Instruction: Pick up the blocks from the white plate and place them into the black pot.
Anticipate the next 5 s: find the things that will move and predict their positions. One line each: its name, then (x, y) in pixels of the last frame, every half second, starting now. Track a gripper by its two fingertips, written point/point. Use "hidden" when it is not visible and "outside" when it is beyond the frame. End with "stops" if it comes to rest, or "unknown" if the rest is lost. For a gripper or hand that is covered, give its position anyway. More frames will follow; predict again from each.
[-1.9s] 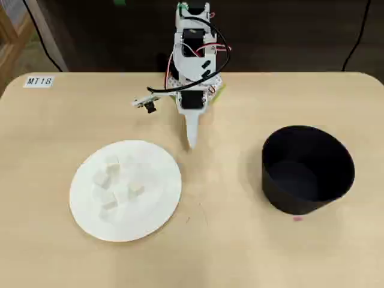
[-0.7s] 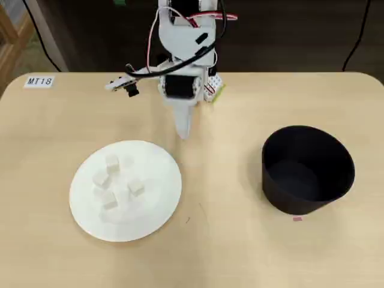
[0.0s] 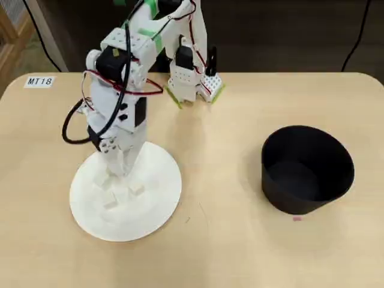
small white cube: (109, 200) (109, 200) (109, 200) (109, 200) (110, 201) (88, 224) (207, 168) (299, 139) (313, 149) (282, 166) (286, 167)
gripper: (123, 174)/(123, 174) (118, 180)/(109, 183) (118, 188)/(97, 198) (113, 196)/(93, 207) (114, 196)/(104, 200) (84, 221)/(72, 226) (220, 164)/(222, 169) (319, 133)/(329, 133) (323, 151)/(342, 151) (284, 156)/(284, 157) (169, 151)/(169, 151)

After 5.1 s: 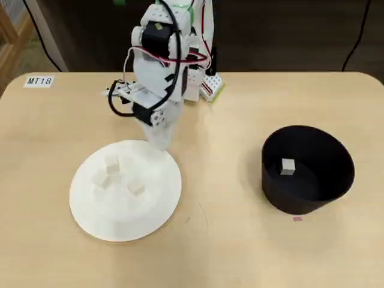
small white cube: (136, 188) (136, 188) (136, 188) (136, 188) (134, 188) (156, 180) (273, 152) (320, 162) (304, 161) (294, 192) (292, 199)
gripper: (161, 150)/(161, 150) (145, 170)/(138, 172) (146, 173)/(127, 185) (141, 185)/(123, 202) (141, 183)/(134, 189) (121, 200)/(114, 205) (287, 154)/(294, 153) (320, 162)/(331, 164) (304, 158)/(315, 162) (294, 152)/(330, 166) (304, 170)/(304, 170)

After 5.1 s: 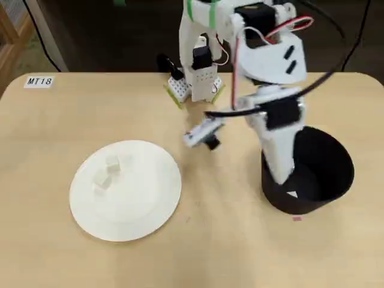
small white cube: (112, 164) (112, 164) (112, 164) (112, 164) (112, 164) (112, 164) (112, 164) (113, 162) (114, 160) (115, 159) (224, 146)
gripper: (284, 180)/(284, 180) (134, 156)/(134, 156) (128, 134)/(128, 134) (127, 128)/(127, 128) (121, 132)/(118, 157) (120, 136)/(116, 165) (123, 142)/(122, 165) (118, 150)/(117, 175) (114, 155)/(114, 163) (112, 161)/(111, 169) (215, 154)/(215, 156)

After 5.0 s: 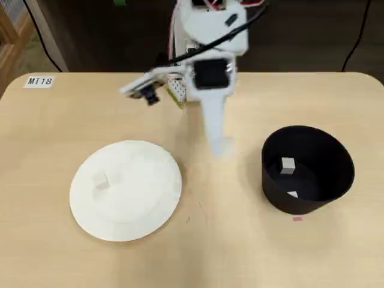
small white cube: (224, 146) (304, 128) (306, 156) (291, 179) (284, 175) stops
small white cube: (101, 181) (101, 181) (101, 181) (101, 181) (101, 181) (101, 181) (101, 181) (101, 181) (99, 182) (96, 184) (143, 175)
gripper: (215, 154)/(215, 156) (306, 134)/(313, 134) (300, 148)/(311, 149) (285, 150)/(289, 151) (148, 158)/(148, 158) (116, 156)/(116, 156) (107, 169)/(89, 178) (116, 166)/(90, 182) (113, 171)/(93, 183) (107, 178)/(99, 183) (121, 178)/(116, 183)

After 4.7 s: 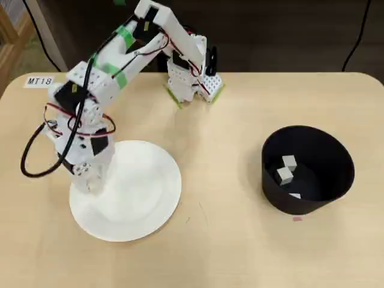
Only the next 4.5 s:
small white cube: (94, 184) (176, 169) (259, 155) (307, 152) (304, 167) (301, 183) stops
gripper: (98, 185)/(90, 191) (179, 155)/(178, 154) (316, 142)/(326, 139) (305, 151)/(317, 150) (306, 145)/(328, 142) (211, 146)/(211, 146) (192, 144)/(192, 144) (202, 149)/(202, 149) (200, 152)/(200, 152) (200, 152)/(200, 152)

